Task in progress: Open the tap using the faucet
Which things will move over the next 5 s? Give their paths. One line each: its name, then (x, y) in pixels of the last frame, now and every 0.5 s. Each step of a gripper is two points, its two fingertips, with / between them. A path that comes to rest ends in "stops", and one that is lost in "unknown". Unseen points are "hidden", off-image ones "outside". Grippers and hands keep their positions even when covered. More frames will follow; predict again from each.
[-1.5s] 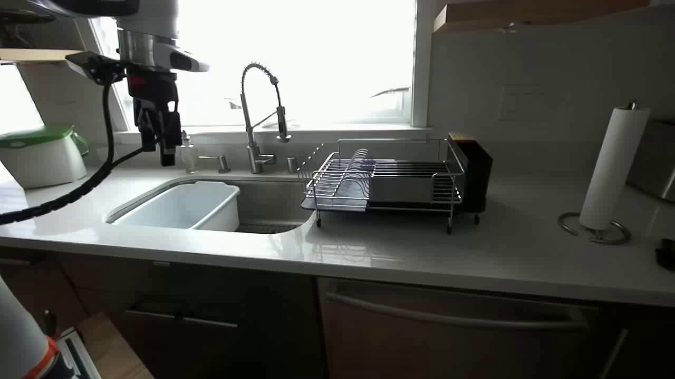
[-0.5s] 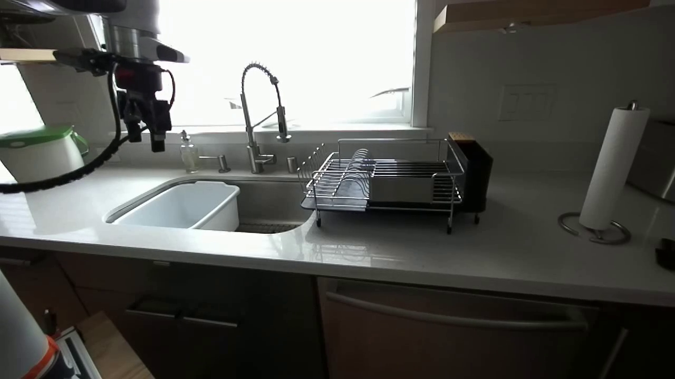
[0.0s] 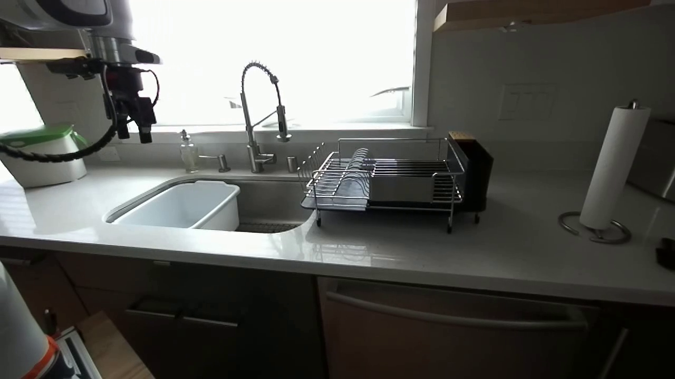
gripper: (147, 144)/(126, 141) (195, 153)/(174, 149) (226, 147)/(206, 145) (244, 147)/(223, 148) (245, 146)/(224, 147) (255, 153)/(235, 154) (265, 160)/(245, 160) (272, 161)/(252, 161) (277, 160)/(258, 162) (279, 163)/(259, 164) (273, 160)/(254, 162)

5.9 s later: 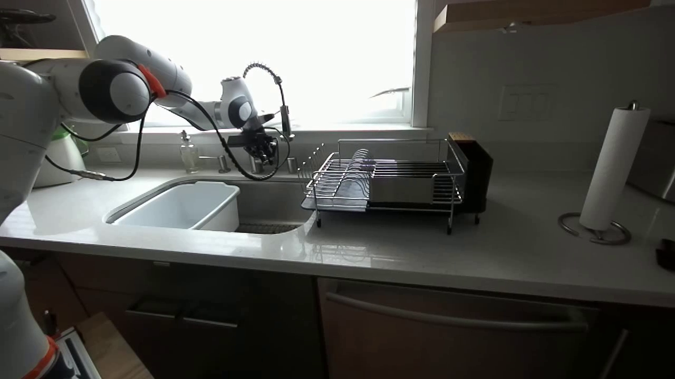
gripper: (271, 164)/(265, 164) (269, 163)/(266, 164) (270, 163)/(266, 164) (271, 163)/(267, 164) (273, 163)/(268, 164) (274, 163)/(268, 164) (274, 163)/(267, 163) (275, 162)/(267, 163) (267, 165)/(264, 165) (267, 165)/(263, 165) (262, 164)/(248, 164)

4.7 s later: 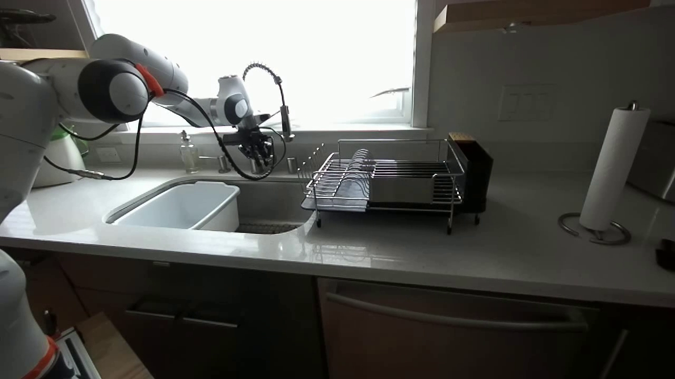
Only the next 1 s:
gripper: (266, 165)/(259, 165) (260, 162)/(242, 163) (249, 148)/(227, 146)

